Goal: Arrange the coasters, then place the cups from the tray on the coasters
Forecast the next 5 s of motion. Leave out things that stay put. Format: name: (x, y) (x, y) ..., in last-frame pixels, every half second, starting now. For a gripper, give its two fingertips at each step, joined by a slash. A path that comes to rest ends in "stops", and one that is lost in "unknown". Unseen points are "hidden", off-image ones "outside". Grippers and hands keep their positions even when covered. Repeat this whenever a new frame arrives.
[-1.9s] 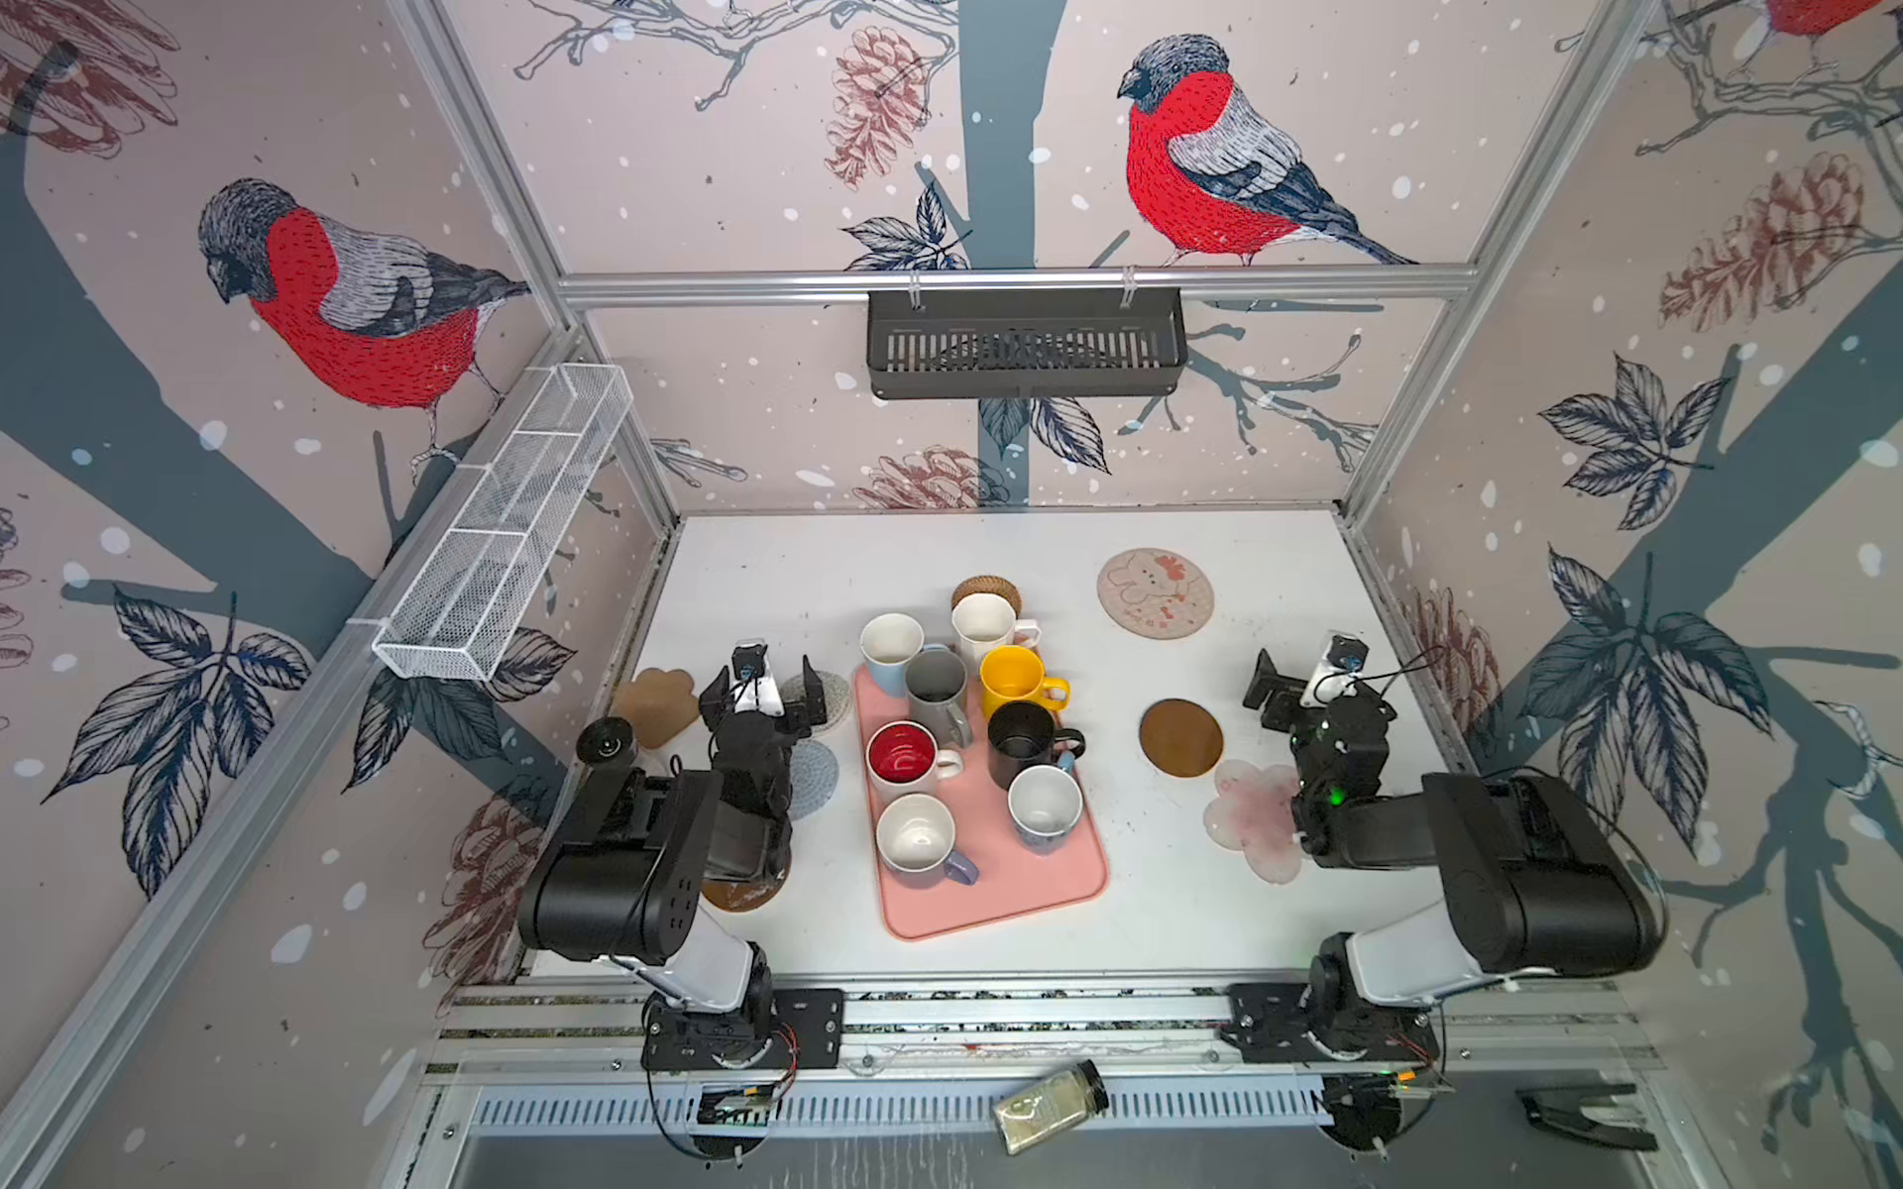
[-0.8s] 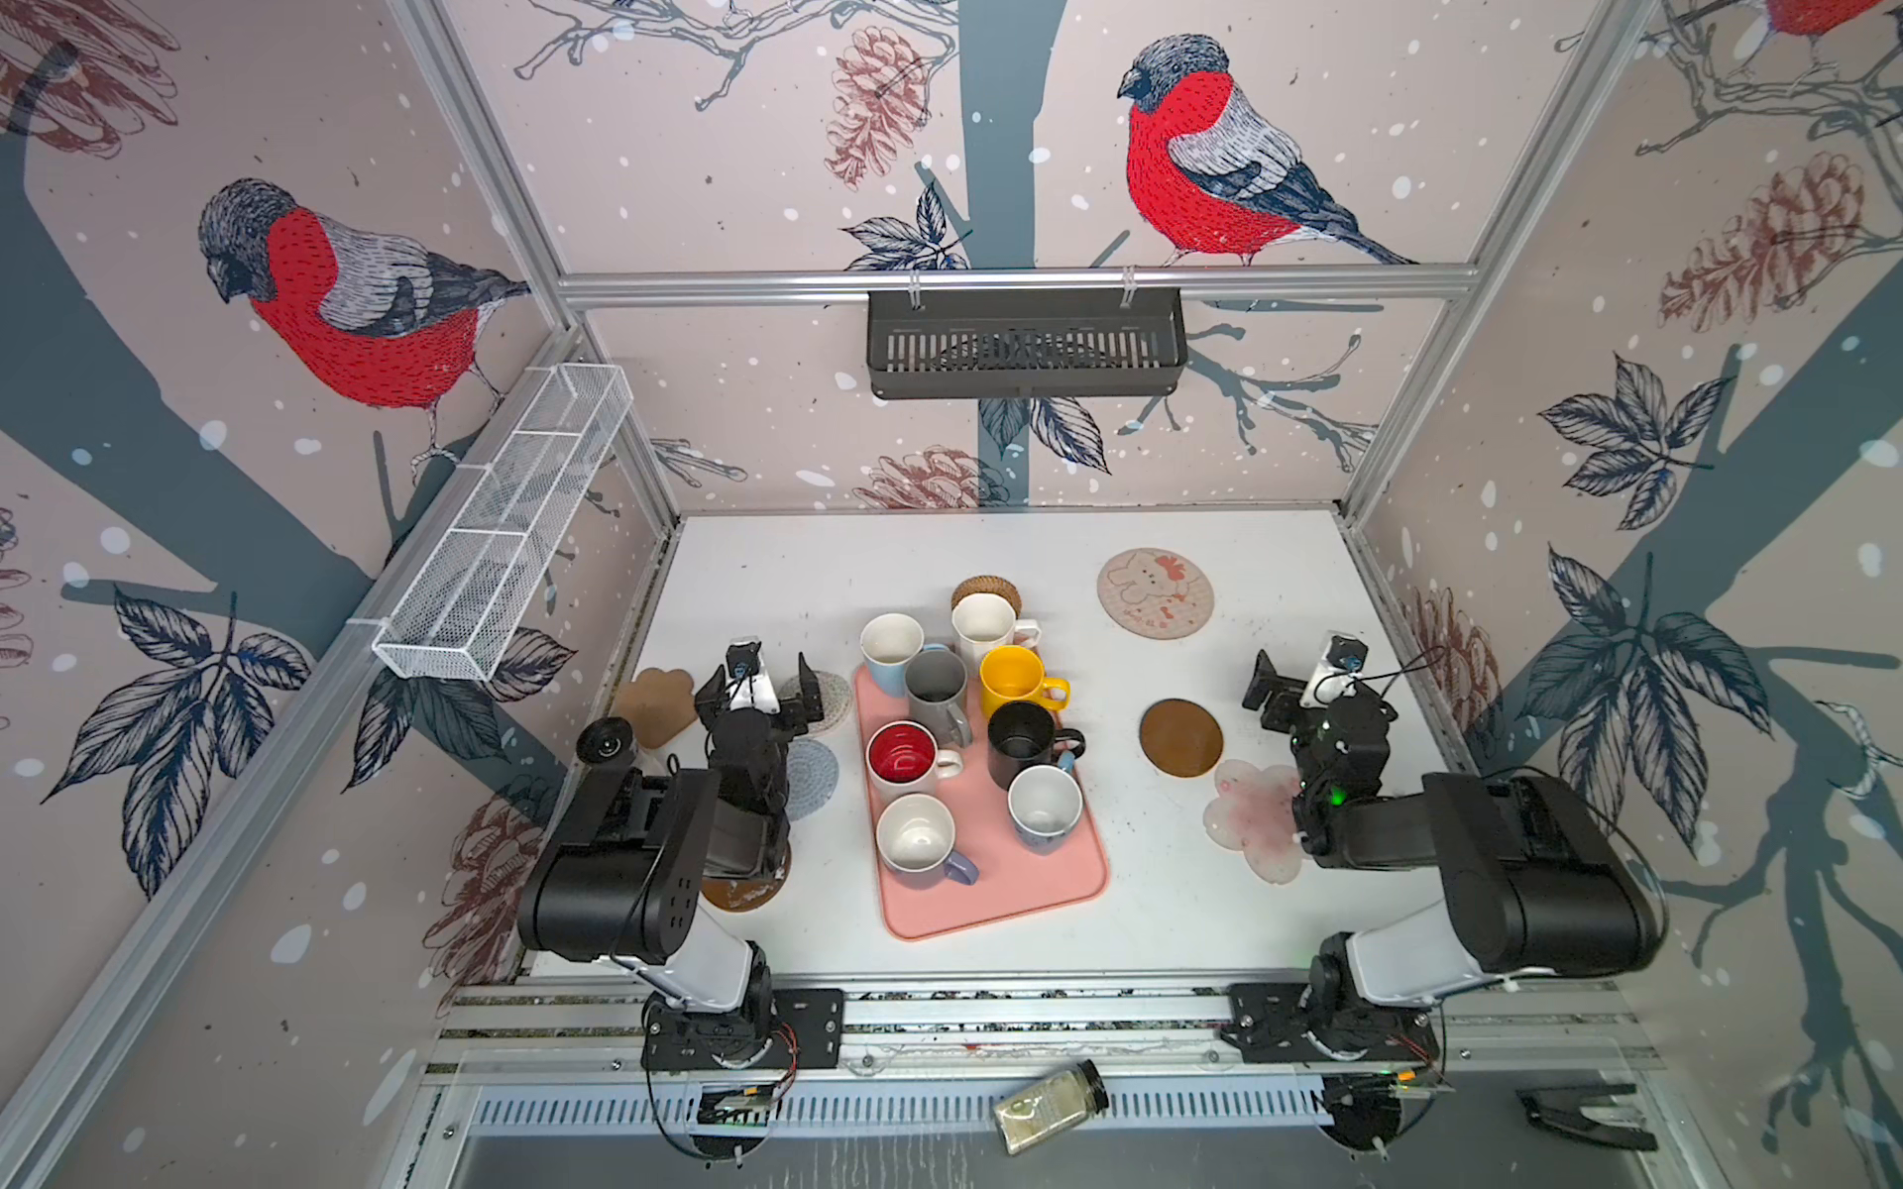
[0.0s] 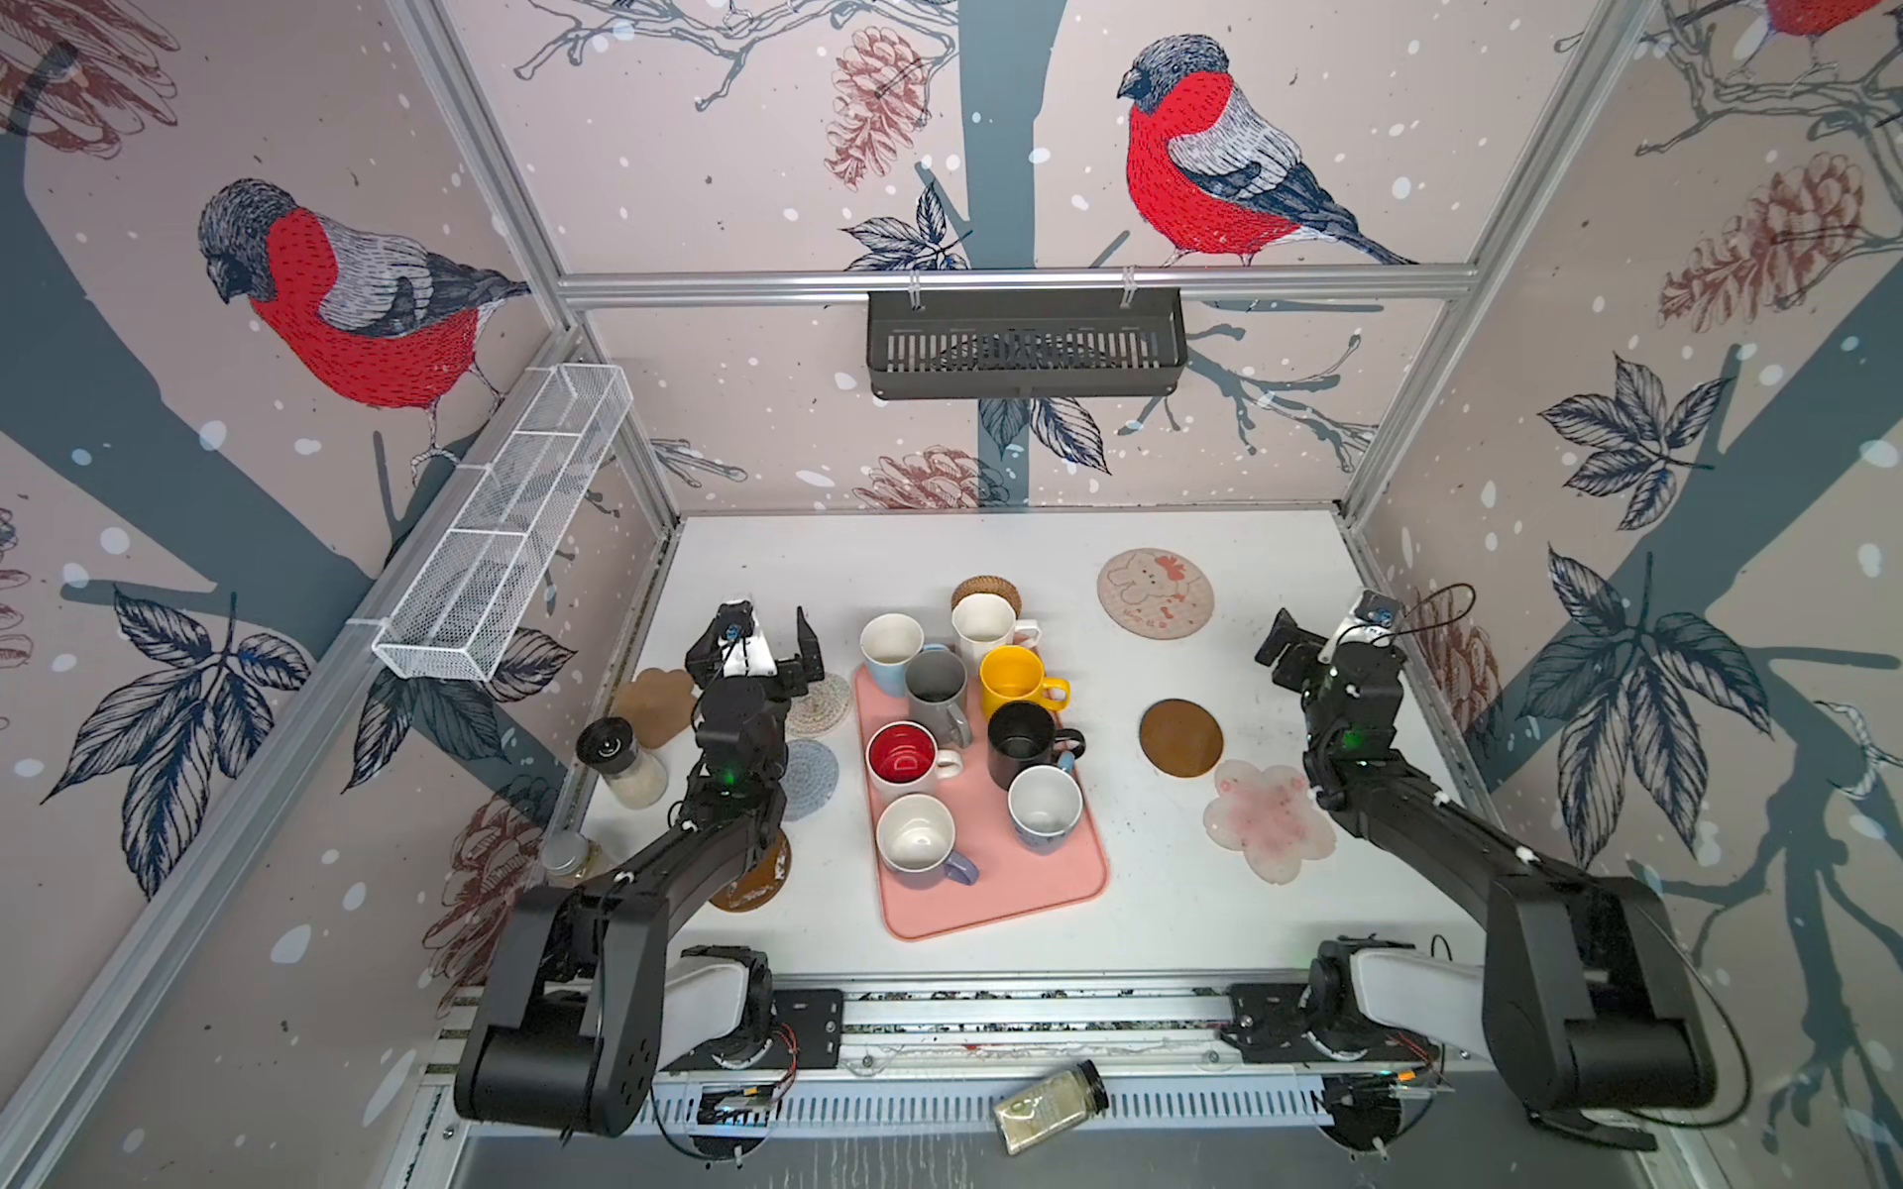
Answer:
robot's left gripper: (720, 621)/(799, 610) (781, 603)/(859, 591) (834, 656)/(913, 660) (868, 663)/(944, 674) (864, 659)/(941, 673) (860, 666)/(936, 680) (859, 667)/(935, 681) (856, 668)/(933, 682) (856, 668)/(933, 682) (881, 660)/(956, 677) (897, 679)/(970, 701)
robot's right gripper: (1282, 612)/(1356, 640) (1262, 621)/(1322, 651) (1185, 723)/(1257, 751) (1227, 666)/(1286, 707) (1189, 593)/(1231, 621) (1131, 567)/(1181, 577) (1111, 575)/(1163, 579) (1111, 597)/(1163, 600) (1100, 614)/(1152, 616) (1165, 631)/(1225, 645) (1213, 763)/(1269, 795)

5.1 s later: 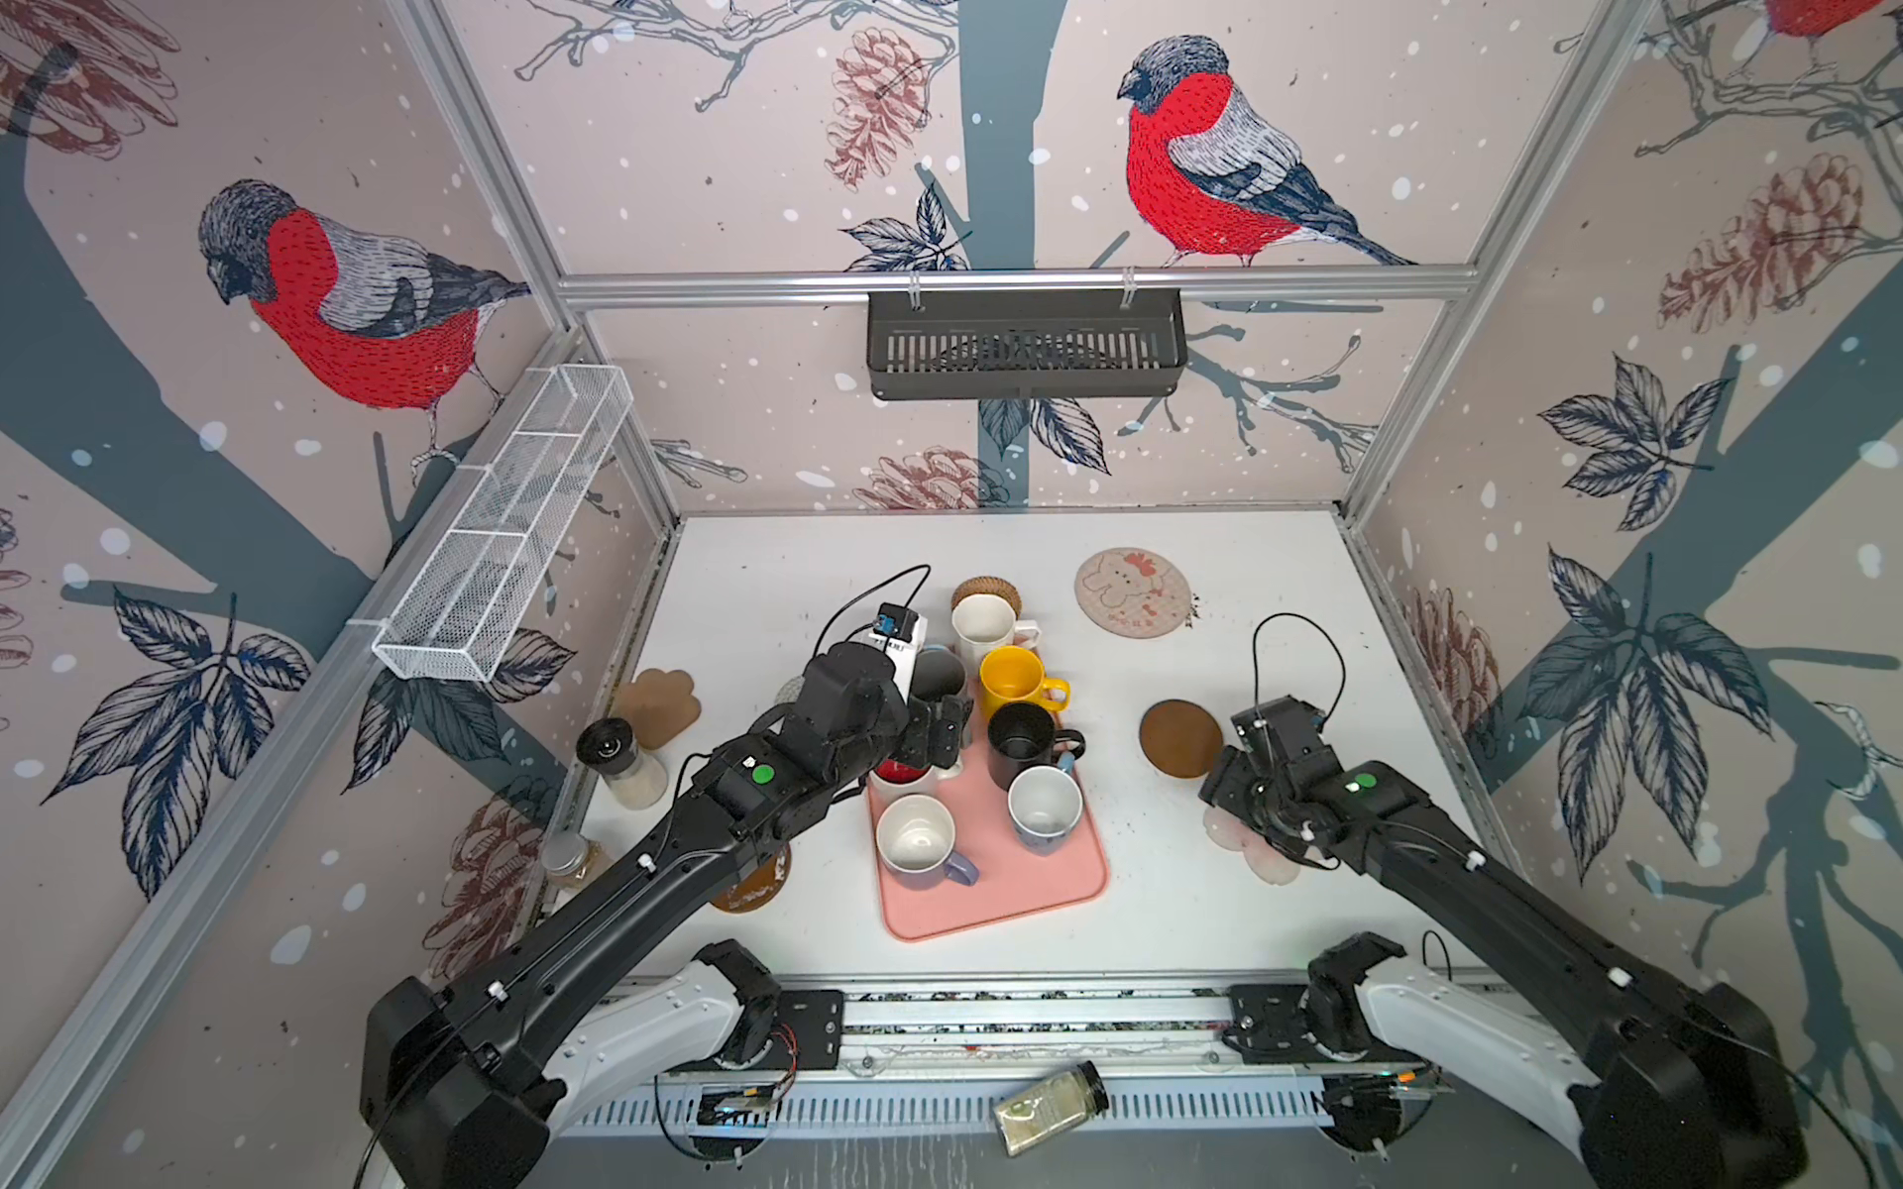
pink flower-shaped coaster: (1270, 817) hidden hidden hidden hidden hidden hidden hidden (1297, 600) stops
robot's right gripper: (1210, 779)/(1266, 814) (1190, 826)/(1247, 868) (1202, 821)/(1249, 858) (1232, 790)/(1275, 822) (1239, 740)/(1277, 763) (1248, 686)/(1285, 706) (1255, 627)/(1289, 645) (1228, 609)/(1291, 633) (1162, 735)/(1237, 753) (1137, 762)/(1211, 784) (1146, 744)/(1216, 771)

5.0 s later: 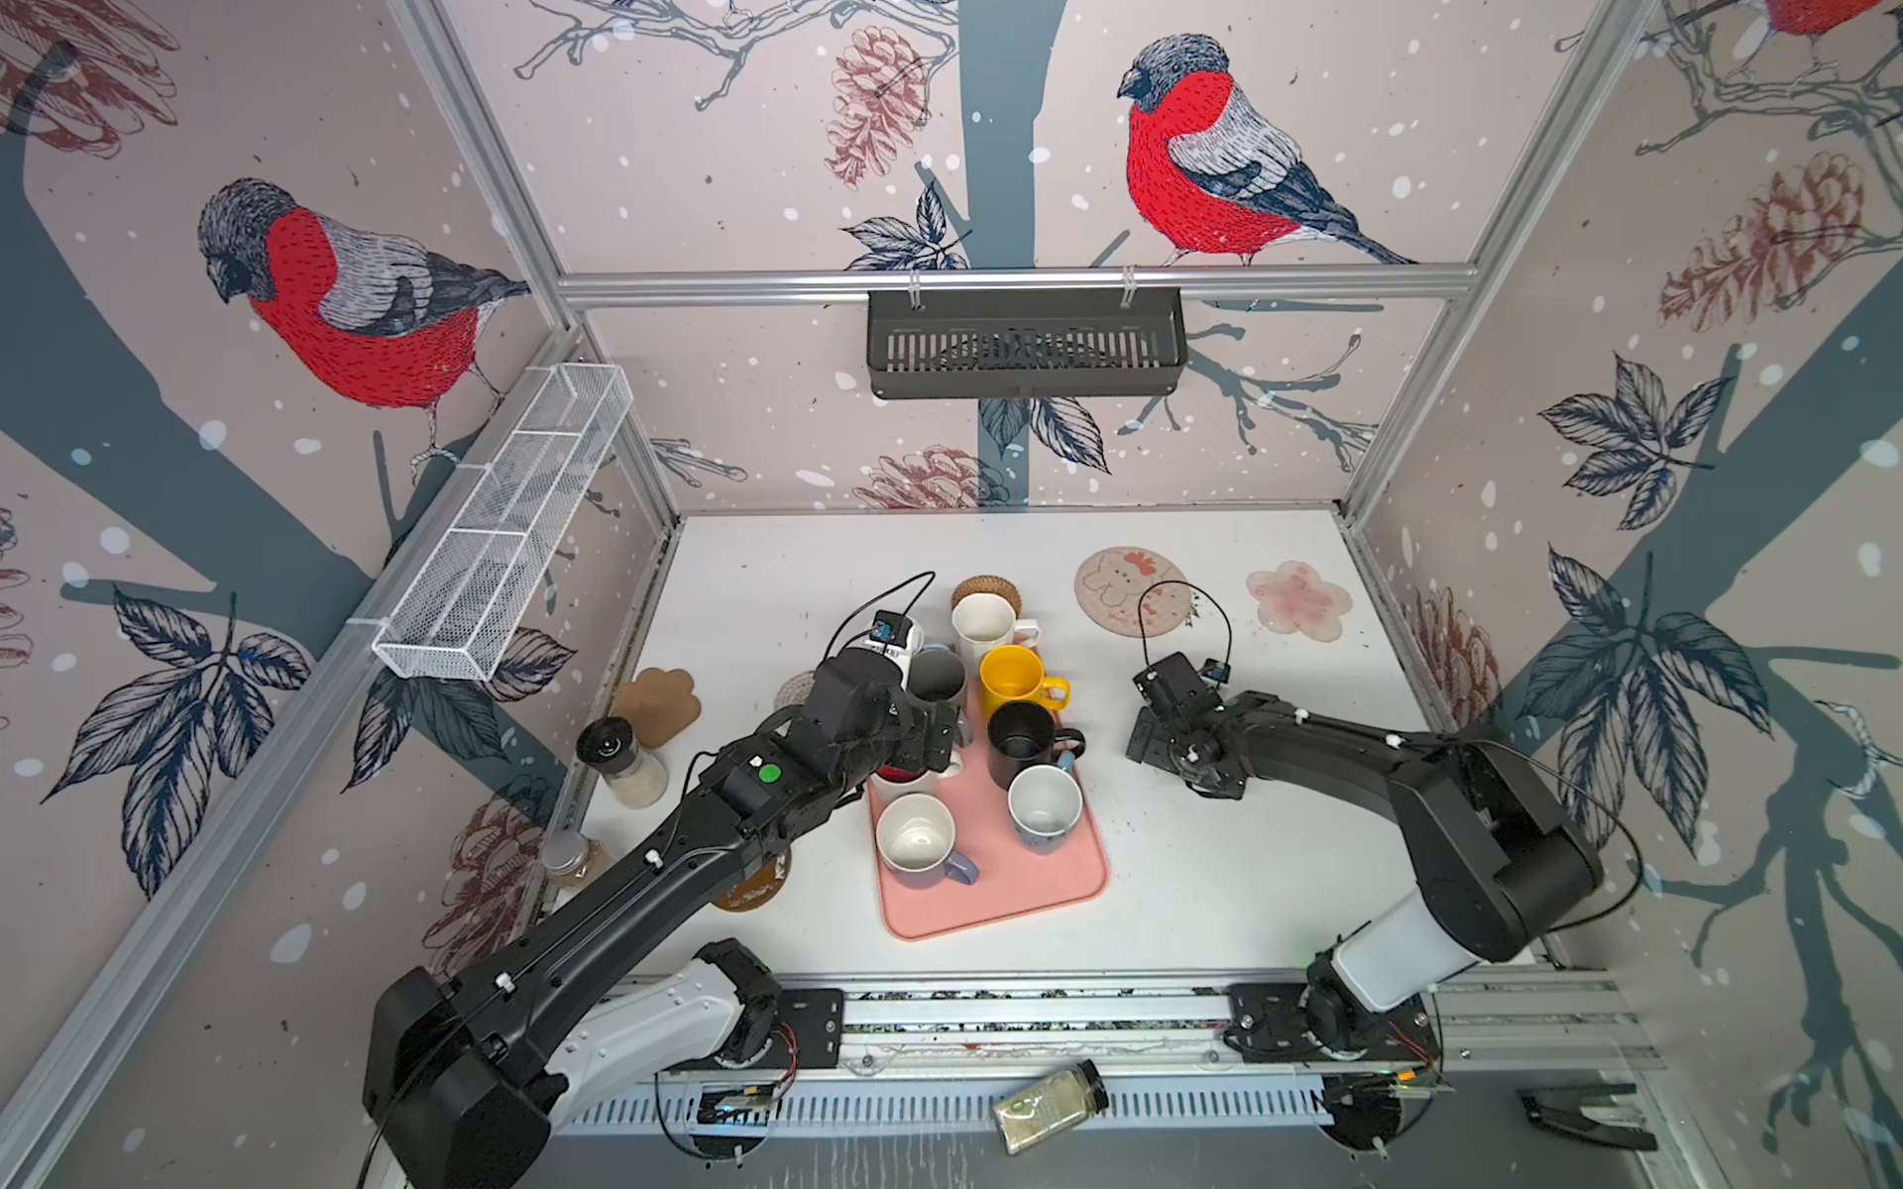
beige woven round coaster: (812, 702) (812, 702) (812, 702) (812, 702) hidden hidden (812, 702) (812, 702) (807, 695) (811, 654) (821, 589)
robot's left gripper: (882, 689)/(956, 709) (882, 688)/(956, 708) (881, 687)/(956, 709) (879, 687)/(953, 709) (878, 688)/(952, 709) (856, 656)/(935, 670) (796, 663)/(847, 656) (787, 708)/(835, 695) (793, 709)/(828, 699) (789, 675)/(824, 666) (810, 596)/(841, 588)
robot's right gripper: (1146, 744)/(1216, 771) (1164, 712)/(1228, 738) (1179, 665)/(1239, 688) (1184, 628)/(1242, 647) (1181, 608)/(1239, 626) (1193, 597)/(1260, 617) (1163, 596)/(1228, 616) (1154, 621)/(1213, 646) stops

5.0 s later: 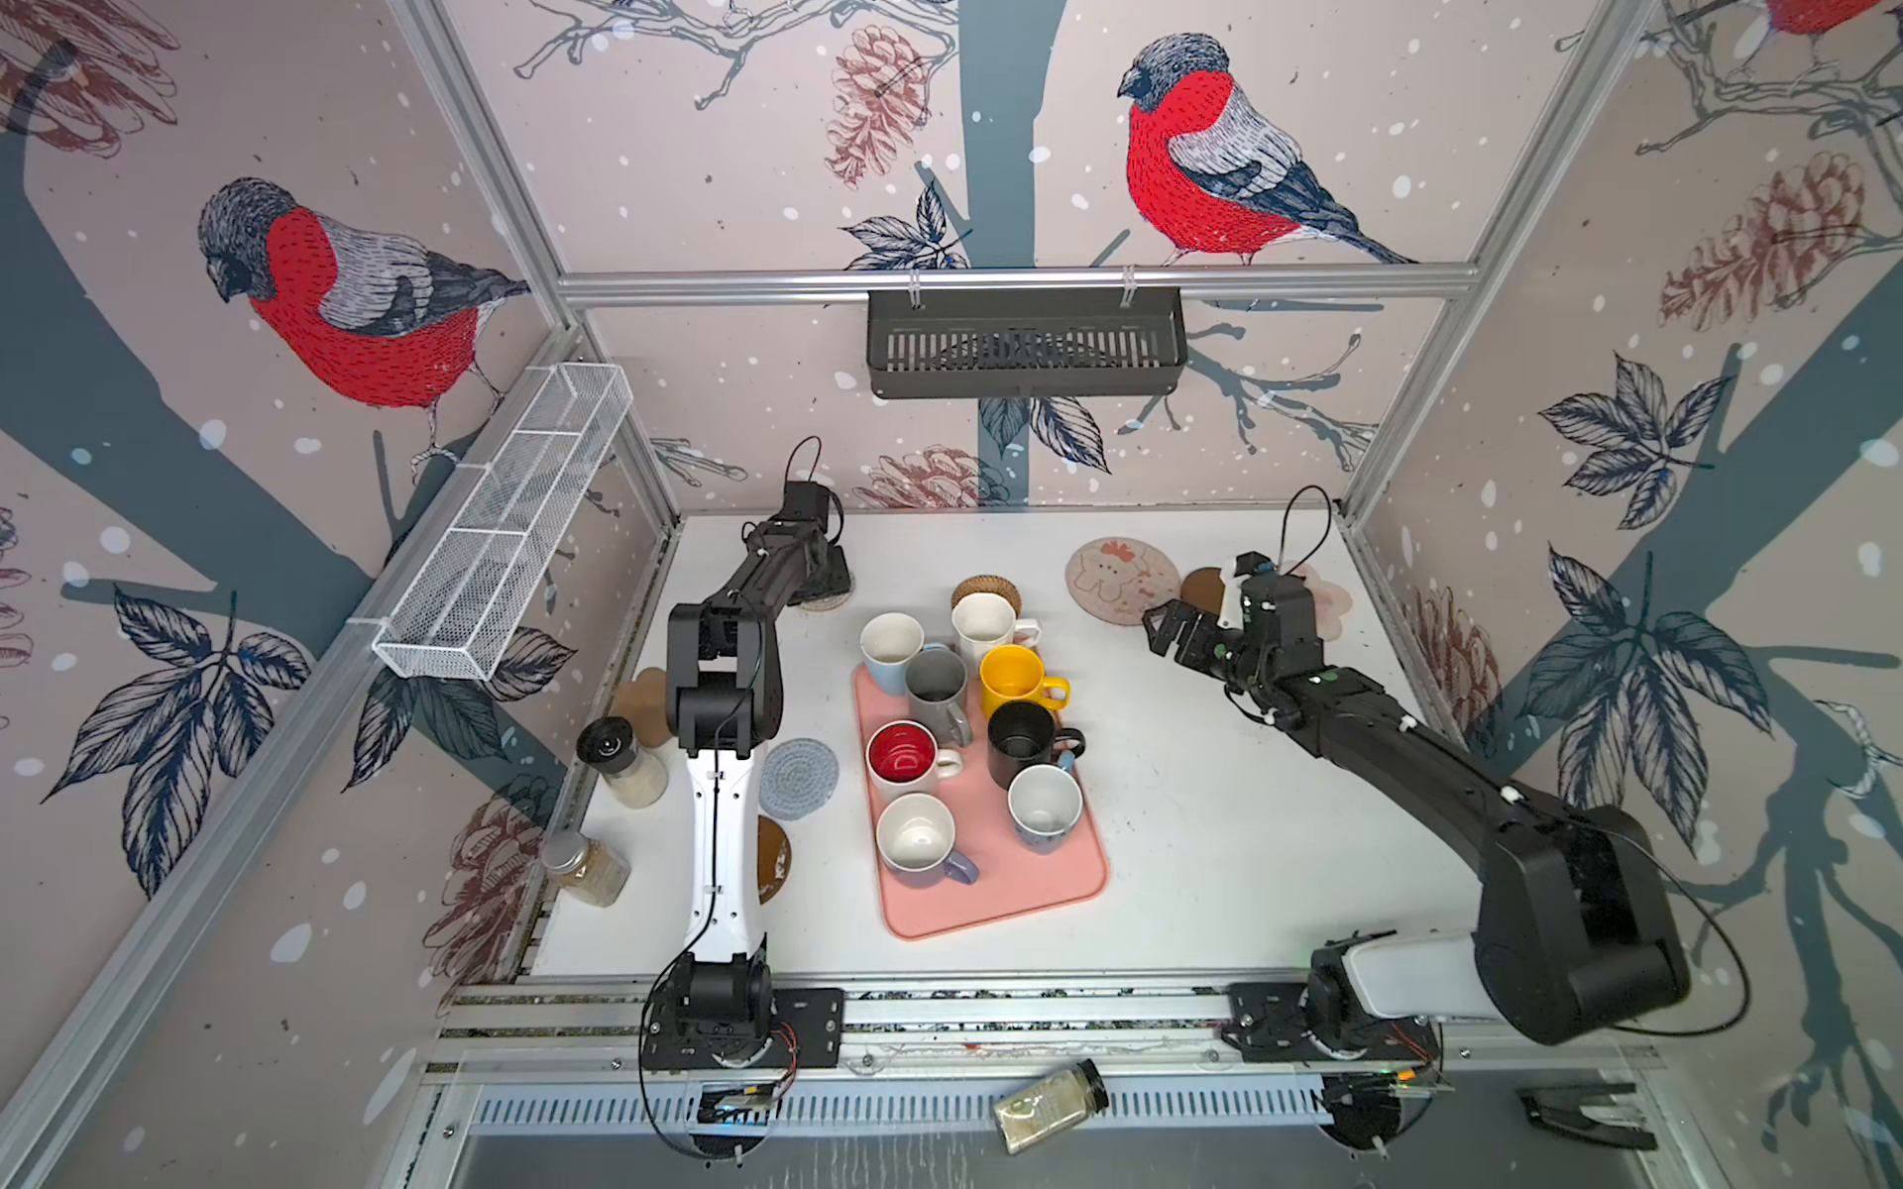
beige woven round coaster: (821, 589) (882, 582) hidden hidden (943, 577) stops
tan rattan round coaster: (987, 600) (987, 600) (994, 602) (1002, 603) (1002, 603) (1002, 603) (1002, 603) (1013, 594) (1026, 583) stops
robot's left gripper: (810, 596)/(841, 588) (885, 581)/(915, 577) (937, 582)/(967, 579) (953, 579)/(984, 575) (922, 467)/(965, 459) (833, 519)/(908, 508) (795, 573)/(874, 562) (796, 586)/(874, 575) (803, 585)/(879, 576) (813, 565)/(879, 557) (866, 525)/(902, 519)
robot's right gripper: (1146, 616)/(1203, 639) (1146, 619)/(1204, 642) (1146, 621)/(1204, 644) (1147, 621)/(1204, 644) (1133, 589)/(1165, 603) (1046, 550)/(1074, 561) (1009, 575)/(1026, 581) (1000, 587)/(1014, 592) (1026, 566)/(1040, 571) (1030, 554)/(1052, 563) (1050, 511)/(1075, 521)

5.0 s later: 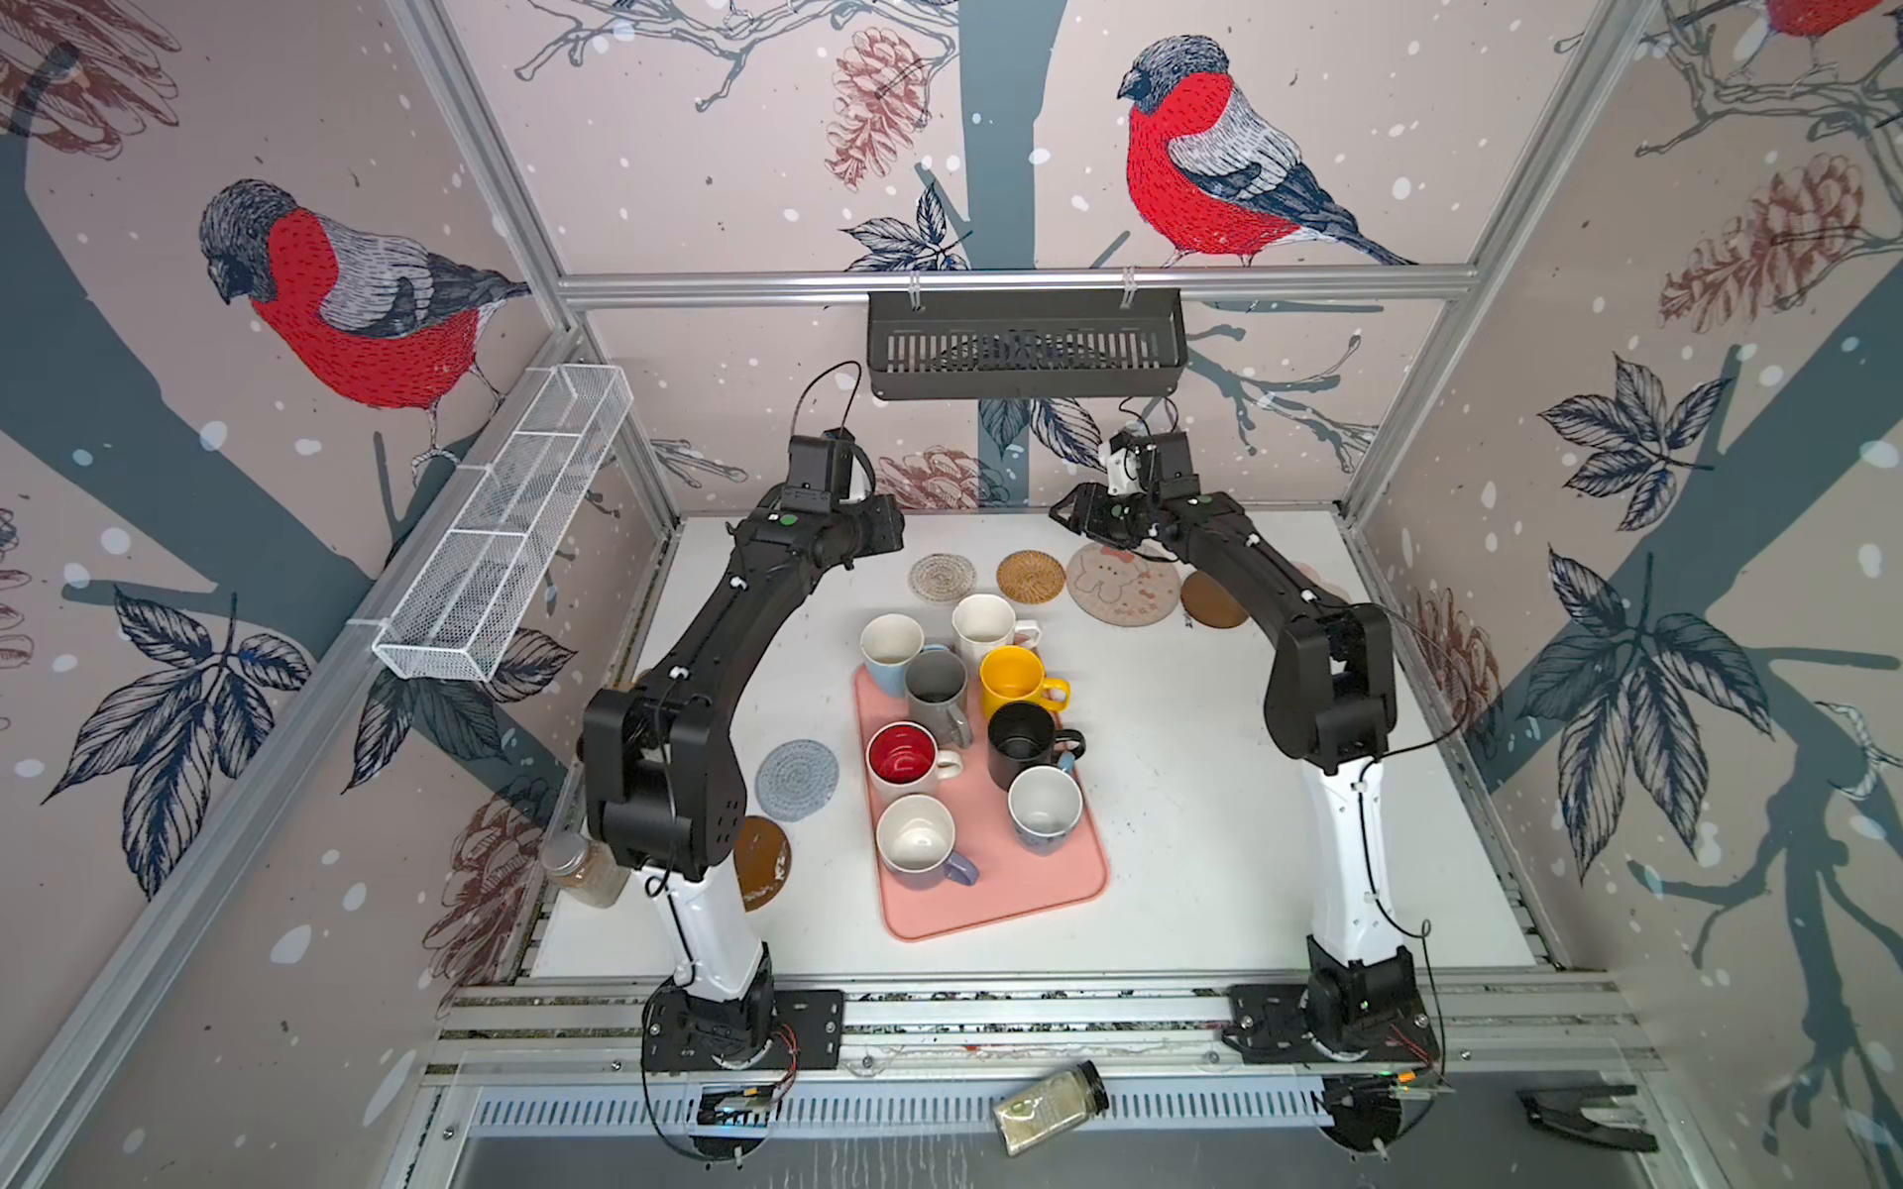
robot's left gripper: (866, 525)/(902, 519) (893, 540)/(925, 534) (909, 561)/(941, 556) (927, 573)/(959, 570) (944, 573)/(977, 570) (899, 481)/(949, 473) (817, 599)/(888, 585) (789, 770)/(843, 747) (779, 799)/(829, 773) (782, 752)/(830, 726) (792, 666)/(836, 642)
robot's right gripper: (1050, 511)/(1075, 521) (1110, 536)/(1137, 550) (1121, 545)/(1148, 559) (1119, 558)/(1145, 572) (1118, 560)/(1143, 575) (1105, 543)/(1141, 562) (1109, 553)/(1156, 568) (1120, 609)/(1169, 623) (1105, 626)/(1154, 638) (1110, 620)/(1161, 633) (1126, 596)/(1178, 610)

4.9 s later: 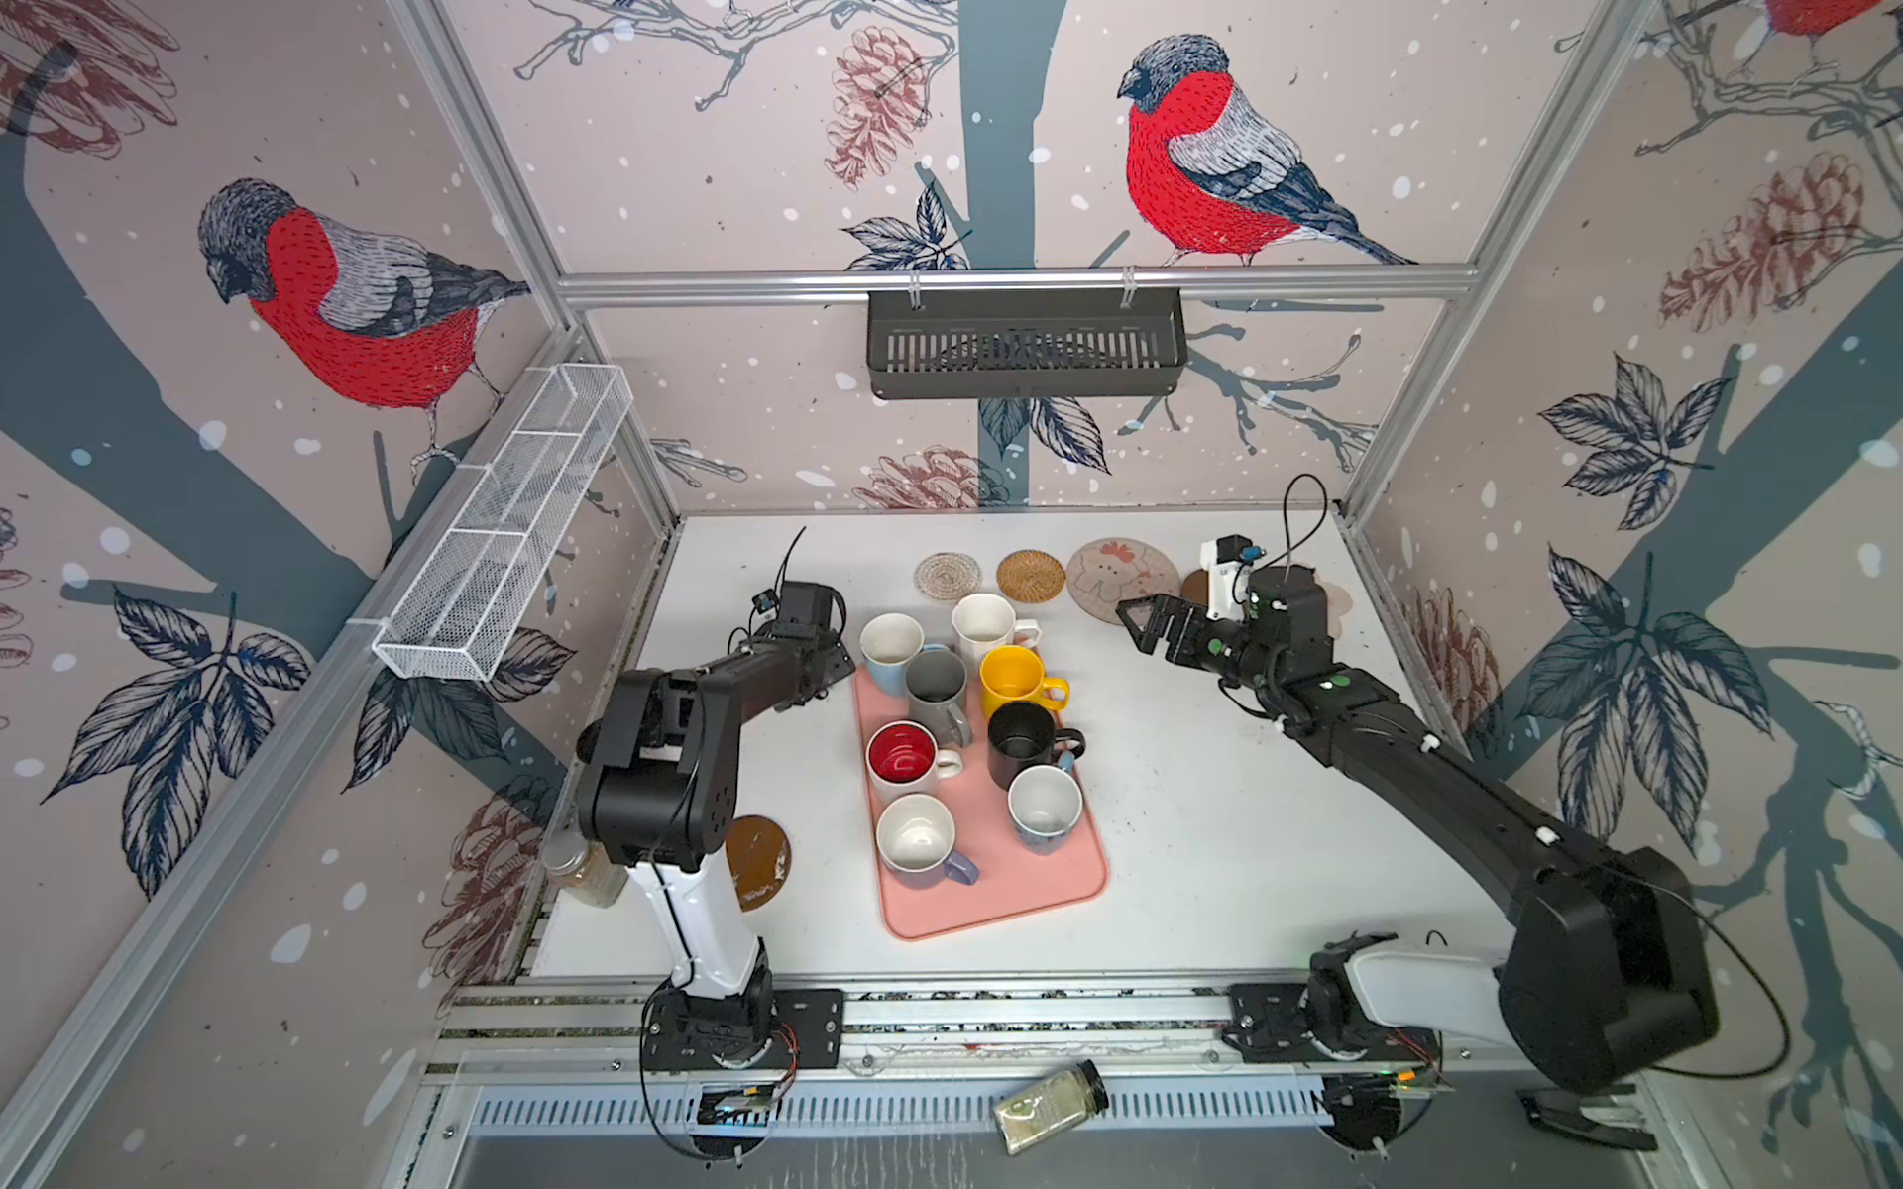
robot's left gripper: (790, 686)/(834, 661) (812, 609)/(852, 588) (842, 591)/(880, 573) (858, 602)/(902, 581) (828, 565)/(877, 540) (841, 623)/(863, 611) (848, 610)/(874, 595) (801, 549)/(848, 527) (758, 725)/(802, 706) (732, 793)/(804, 752) (729, 856)/(788, 796)
robot's right gripper: (1120, 606)/(1173, 620) (1127, 565)/(1182, 583) (1152, 555)/(1212, 575) (1156, 554)/(1214, 575) (1152, 559)/(1208, 580) (1147, 548)/(1202, 569) (1142, 547)/(1197, 567) (1142, 564)/(1197, 585) (1118, 623)/(1168, 641) stops

